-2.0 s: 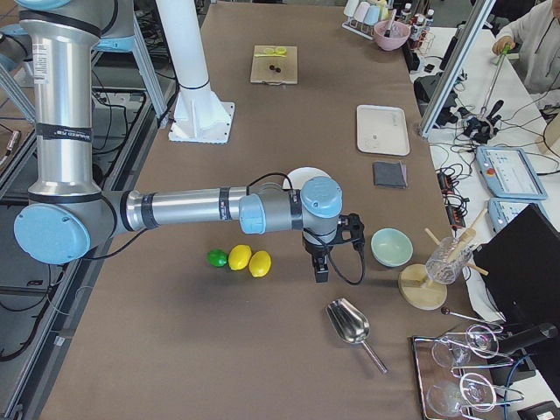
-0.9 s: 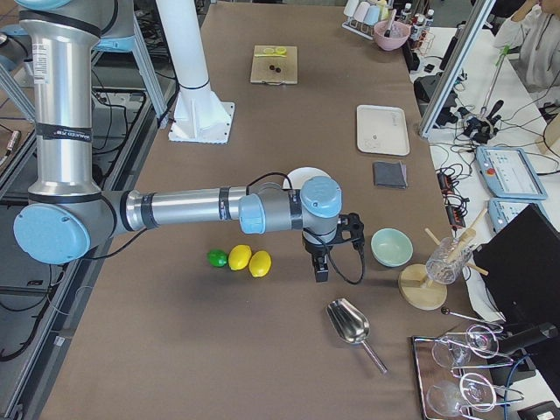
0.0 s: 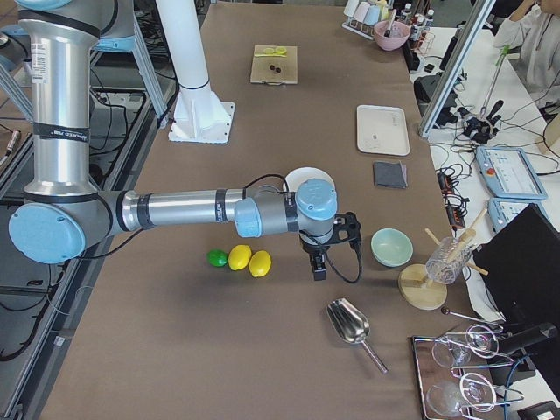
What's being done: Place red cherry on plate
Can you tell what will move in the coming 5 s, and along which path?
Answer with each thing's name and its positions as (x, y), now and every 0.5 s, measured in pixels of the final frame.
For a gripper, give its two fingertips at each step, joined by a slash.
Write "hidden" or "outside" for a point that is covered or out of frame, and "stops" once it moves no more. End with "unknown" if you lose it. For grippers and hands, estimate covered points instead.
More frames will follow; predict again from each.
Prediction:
round white plate: (309, 186) (309, 186) (309, 186) (309, 186) (309, 186) (309, 186) (309, 186) (309, 186) (309, 175) (310, 160) (305, 145)
robot's left gripper: outside outside outside/(318, 0) outside/(317, 2) outside/(315, 5) outside/(314, 6) (316, 1)/(312, 8) (316, 2)/(312, 9) (312, 12)/(310, 19) (299, 31)/(296, 36) (289, 45)/(285, 51)
robot's right gripper: (313, 244)/(318, 274) (311, 244)/(317, 274) (311, 244)/(318, 274) (311, 246)/(319, 275) (309, 217)/(318, 243) (311, 202)/(319, 222) (310, 201)/(318, 221) (313, 205)/(316, 215) (315, 201)/(315, 202) (313, 168)/(314, 169) (302, 144)/(302, 145)

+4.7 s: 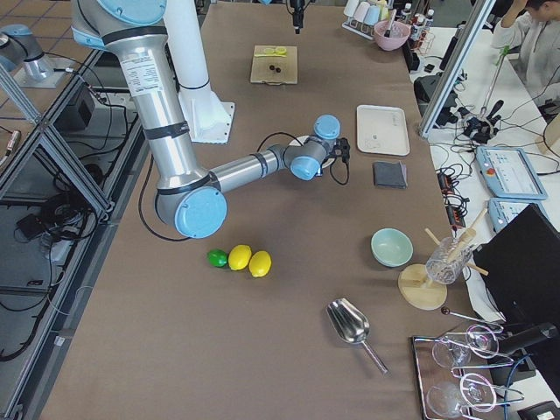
round white plate: (310, 152) (301, 138) (292, 126) (289, 124) stops
dark red cherry: (272, 67) (272, 67) (272, 67) (272, 67) (272, 67) (273, 69) (277, 78) (280, 90) (280, 108) (281, 117) (283, 120)
dark red cherry: (278, 70) (278, 70) (278, 70) (278, 70) (278, 70) (279, 71) (284, 80) (288, 91) (288, 109) (288, 120) (288, 124)
robot's left gripper: (294, 38)/(290, 43) (285, 51)/(281, 57) (279, 60)/(275, 65) (277, 63)/(274, 67) (277, 66)/(275, 68) (277, 66)/(277, 66) (281, 70)/(281, 70) (286, 87)/(286, 87) (286, 109)/(286, 110) (287, 112)/(286, 115) (298, 85)/(296, 95)
robot's right gripper: (308, 153)/(308, 154) (297, 142)/(297, 143) (291, 140)/(291, 141) (288, 139)/(288, 139) (288, 136)/(288, 138) (291, 127)/(291, 142) (302, 127)/(302, 146) (315, 147)/(315, 168) (316, 162)/(318, 183) (316, 164)/(318, 185) (321, 173)/(323, 196)

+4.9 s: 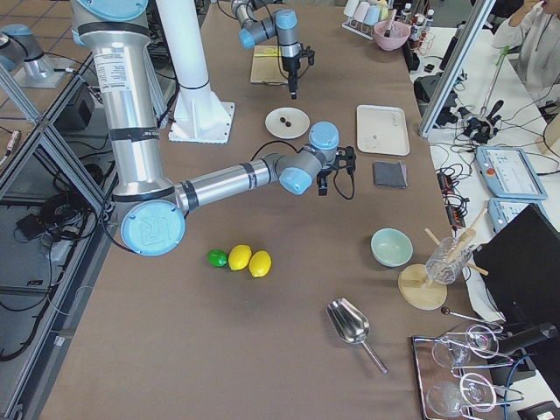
robot's left gripper: (293, 94)/(292, 103) (318, 55)/(313, 66) (325, 19)/(318, 28) outside/(319, 7) outside/(313, 2) outside outside stops
robot's right gripper: (320, 168)/(321, 190) (328, 196)/(333, 221) (331, 235)/(337, 263) (315, 262)/(321, 294) (306, 272)/(310, 306) (308, 273)/(313, 305) (308, 268)/(314, 299) (308, 262)/(315, 292) (305, 256)/(312, 285) (302, 257)/(309, 286) (301, 262)/(308, 290)

